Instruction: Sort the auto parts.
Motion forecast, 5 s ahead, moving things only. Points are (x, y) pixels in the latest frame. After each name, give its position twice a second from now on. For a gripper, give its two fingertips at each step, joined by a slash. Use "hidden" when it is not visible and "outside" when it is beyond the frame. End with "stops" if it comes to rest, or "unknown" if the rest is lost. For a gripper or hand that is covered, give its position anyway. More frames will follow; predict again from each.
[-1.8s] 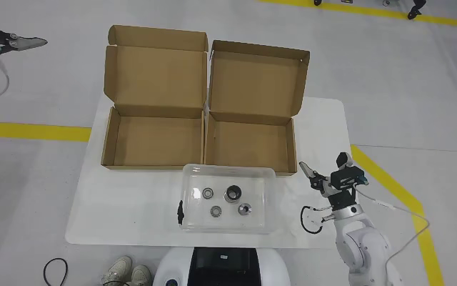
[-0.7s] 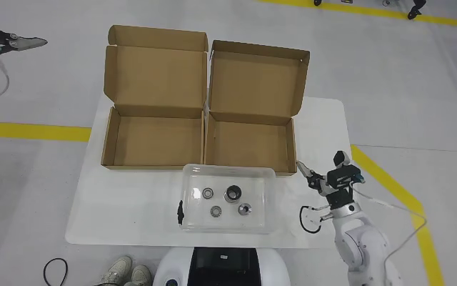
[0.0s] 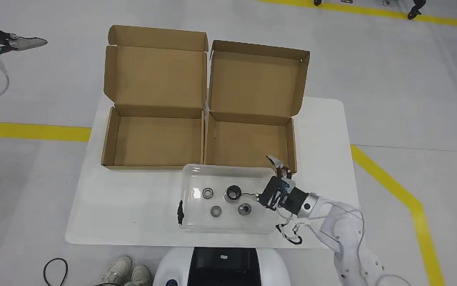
large dark splined sleeve: (233, 194) (233, 194) (233, 194) (233, 194) (233, 194) (233, 194) hidden hidden (219, 186) (215, 173) (212, 167)
robot's right gripper: (243, 197)/(269, 155) (238, 202)/(261, 158) (238, 202)/(261, 158) (225, 208)/(241, 165) (223, 210)/(237, 175) (225, 209)/(238, 175) (225, 208)/(235, 179) (224, 201)/(229, 186) (212, 198)/(217, 180) (213, 186)/(217, 162) (210, 188)/(216, 156)

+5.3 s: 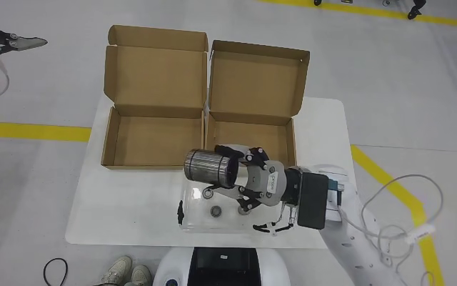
large dark splined sleeve: (211, 169) (214, 164) (220, 152) (223, 137) (226, 136) (230, 140) (233, 141) (234, 141) hidden (234, 142) (234, 142)
robot's right gripper: (211, 189)/(217, 155) (211, 184)/(218, 153) (214, 163)/(222, 141) (214, 144)/(223, 129) (218, 138)/(228, 128) (219, 141)/(229, 131) (225, 140)/(235, 131) (222, 145)/(241, 128) (210, 159)/(237, 128) (206, 195)/(226, 149) (210, 214)/(224, 166)

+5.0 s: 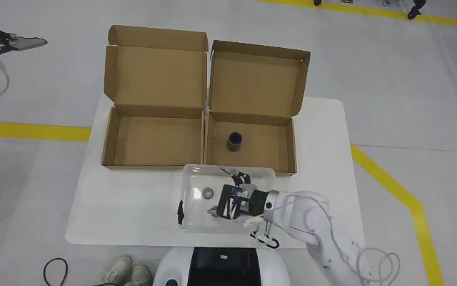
small silver splined sleeve: hidden hidden hidden hidden hidden (244, 209) (242, 207) (219, 194) (199, 178) (193, 158) (195, 147)
robot's right gripper: (210, 214)/(224, 166) (219, 223)/(232, 177) (230, 217)/(242, 182) (236, 219)/(248, 187) (239, 220)/(249, 193) (240, 217)/(247, 198) (237, 209)/(239, 202) (215, 198)/(217, 191) (197, 186)/(198, 176) (189, 169)/(190, 155) (196, 159)/(198, 143)

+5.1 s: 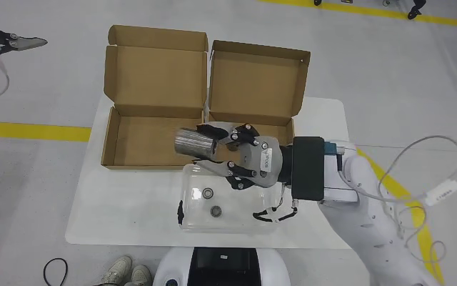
small silver splined sleeve: (196, 144) (201, 144) (210, 140) (228, 131) (242, 135) (256, 139) (258, 144) stops
robot's right gripper: (196, 160)/(198, 143) (200, 159)/(203, 144) (208, 151)/(211, 139) (223, 137)/(227, 129) (242, 136)/(246, 131) (250, 140)/(254, 136) (250, 146)/(254, 143) (249, 146)/(254, 143) (248, 146)/(255, 142) (243, 148)/(261, 135) (218, 164)/(232, 142)

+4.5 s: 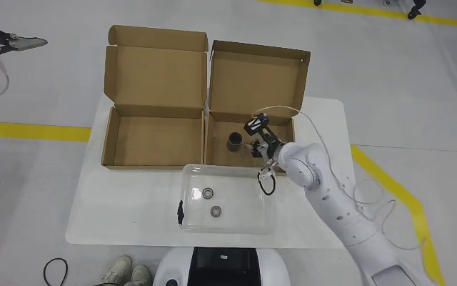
tapered roller bearing: (208, 193) (208, 193) (208, 193) (208, 193) (208, 193) hidden hidden hidden (208, 193) (204, 188) (194, 180)
robot's right gripper: (243, 148)/(261, 135) (218, 164)/(232, 142) (198, 206)/(207, 172) (199, 215)/(211, 166) (201, 215)/(211, 168) (203, 207)/(210, 175) (202, 201)/(208, 180) (204, 204)/(210, 182) (205, 194)/(207, 185) (200, 192)/(202, 185) (191, 188)/(193, 179)

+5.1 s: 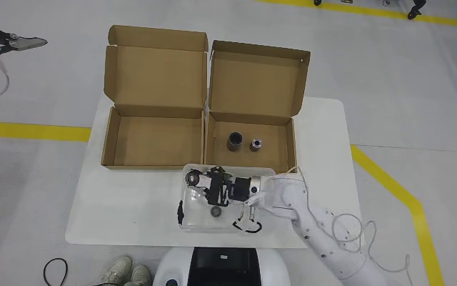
tapered roller bearing: (192, 179) (189, 153) (190, 142) (191, 134) (191, 129) (188, 120) (184, 125) hidden (181, 151) (181, 152) hidden
robot's right gripper: (188, 186)/(190, 176) (184, 163)/(187, 151) (185, 148)/(189, 133) (186, 146)/(191, 131) (186, 142)/(191, 128) (182, 123)/(186, 115) (176, 134)/(180, 128) (177, 143)/(181, 137) (176, 149)/(180, 141) (161, 146)/(176, 120) (160, 168)/(177, 125)

